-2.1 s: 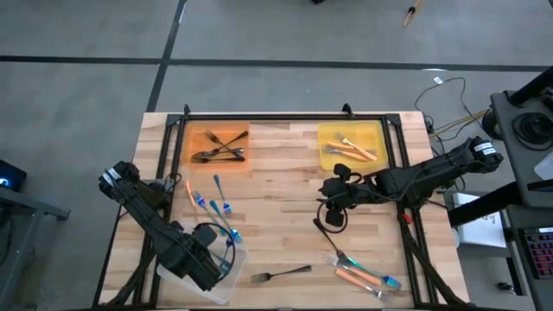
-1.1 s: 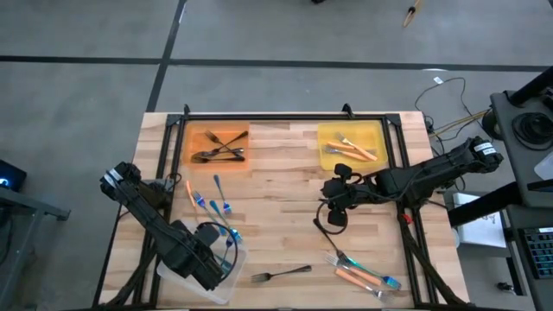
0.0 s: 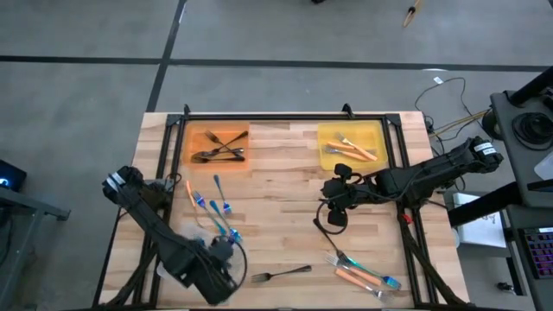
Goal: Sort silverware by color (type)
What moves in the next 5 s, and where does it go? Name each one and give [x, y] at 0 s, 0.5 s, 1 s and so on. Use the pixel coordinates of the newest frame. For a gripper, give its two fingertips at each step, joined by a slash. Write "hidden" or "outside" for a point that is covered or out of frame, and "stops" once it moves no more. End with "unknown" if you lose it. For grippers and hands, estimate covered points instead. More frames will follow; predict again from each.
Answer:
clear plastic tray: [202, 263] [202, 263] [203, 263] [203, 263] [204, 263] [207, 259] [207, 267] [205, 275] [197, 275] stops
iridescent fork: [210, 251] [210, 251] [210, 251] [211, 251] [211, 251] [218, 246] hidden hidden [197, 259] stops
iridescent fork: hidden [208, 270] [209, 270] [209, 270] [209, 270] [212, 266] [210, 274] [206, 282] [197, 280] stops
iridescent fork: [223, 258] [223, 258] [223, 258] [224, 258] [225, 258] [232, 255] [228, 257] [220, 260] [212, 261] stops
iridescent fork: [226, 221] [226, 221] [226, 221] [226, 221] [226, 221] [236, 212] stops
iridescent fork: [210, 213] [210, 213] [210, 213] [210, 213] [210, 213] [217, 206] stops
robot's left gripper: [213, 269]/[223, 280] [216, 286]/[225, 299] [223, 285]/[232, 298] [228, 286]/[237, 299] [234, 290]/[237, 293] [238, 287]/[238, 287] [250, 289]/[250, 289] [245, 283]/[245, 283] [235, 289]/[235, 289] [231, 287]/[237, 288] [235, 247]/[246, 254]

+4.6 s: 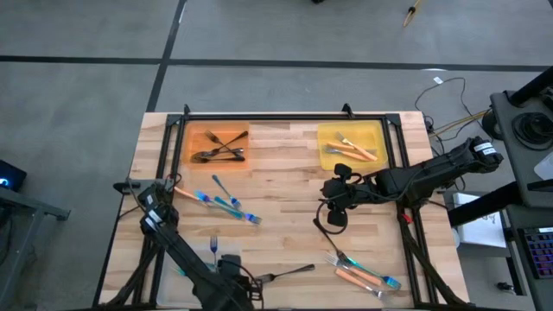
iridescent fork: [238, 210] [238, 210] hidden hidden hidden [238, 210] [238, 210] [240, 210] [245, 206] [235, 220] [199, 263]
robot's left gripper: [230, 281]/[238, 282] [233, 236]/[243, 244] [222, 207]/[222, 220] [240, 207]/[239, 218] [247, 206]/[246, 216] [246, 208]/[245, 218] [246, 210]/[246, 216] [246, 211]/[246, 212] [256, 204]/[256, 204] [252, 213]/[252, 213] [211, 260]/[211, 260]

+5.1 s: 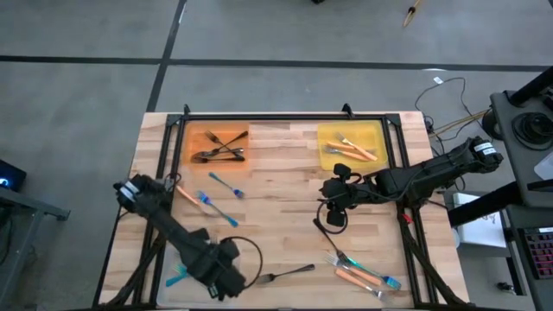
iridescent fork: [191, 273] [202, 284] [207, 289] stops
small iridescent fork: [226, 185] [226, 185] [226, 185] hidden hidden hidden hidden hidden [227, 185] [230, 185] [229, 201]
robot's left gripper: [208, 264]/[208, 264] [210, 279]/[211, 281] [213, 251]/[214, 255] [229, 215]/[229, 219] [231, 194]/[232, 198] [236, 190]/[237, 194] [228, 180]/[228, 189] [230, 182]/[229, 190] [231, 189]/[231, 192] [234, 188]/[234, 188] [244, 197]/[244, 197]

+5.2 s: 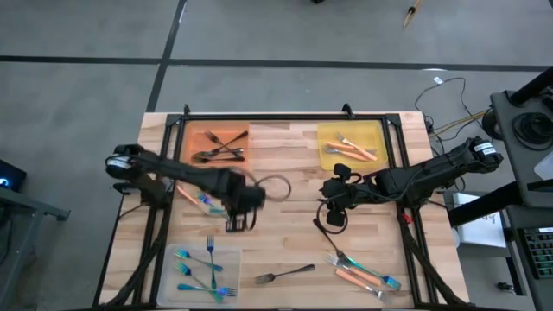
small iridescent fork: [228, 213] [204, 254] [204, 268] [204, 282] [205, 295] stops
robot's left gripper: [241, 209]/[241, 209] [221, 249]/[221, 249] [206, 273]/[206, 275] [214, 264]/[217, 268] [215, 261]/[223, 263] [207, 258]/[216, 260] [211, 261]/[211, 261] [210, 267]/[210, 268] [199, 268]/[199, 269] [201, 270]/[201, 271] [208, 237]/[208, 241]

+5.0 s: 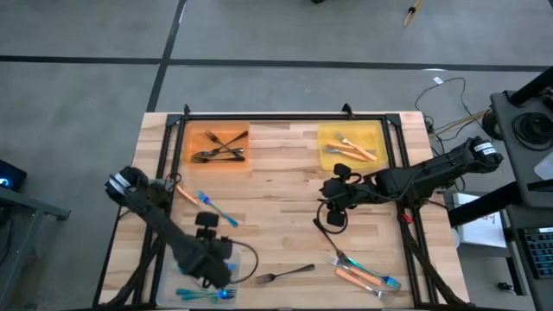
iridescent fork: [218, 209] [218, 209] [218, 209] [218, 209] [222, 208] [230, 206] [238, 204] [219, 247] [206, 276] [206, 276] [205, 282]
wooden-handled fork: [194, 201] [194, 201] hidden hidden hidden hidden [189, 218] stops
robot's left gripper: [208, 237]/[208, 241] [217, 218]/[214, 230] [216, 203]/[215, 211] [215, 204]/[213, 211] [218, 206]/[215, 212] [220, 207]/[220, 207] [238, 204]/[238, 205] [222, 246]/[222, 246] [207, 278]/[207, 278] [207, 277]/[207, 278] [212, 274]/[212, 280]

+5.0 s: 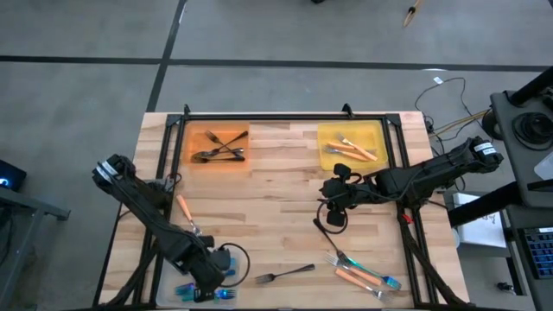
black fork: [285, 274] [285, 274] [285, 274] [285, 274] [285, 273] [282, 266] [279, 259] [272, 247] [250, 213] [228, 178] [210, 150]
robot's left gripper: [212, 274]/[212, 280] [251, 261]/[250, 266] [281, 262]/[280, 267] [285, 274]/[284, 279] [284, 272]/[284, 281] [282, 266]/[282, 274] [282, 267]/[282, 267] [269, 244]/[269, 244] [239, 203]/[239, 203] [219, 161]/[219, 161] [212, 142]/[212, 143]

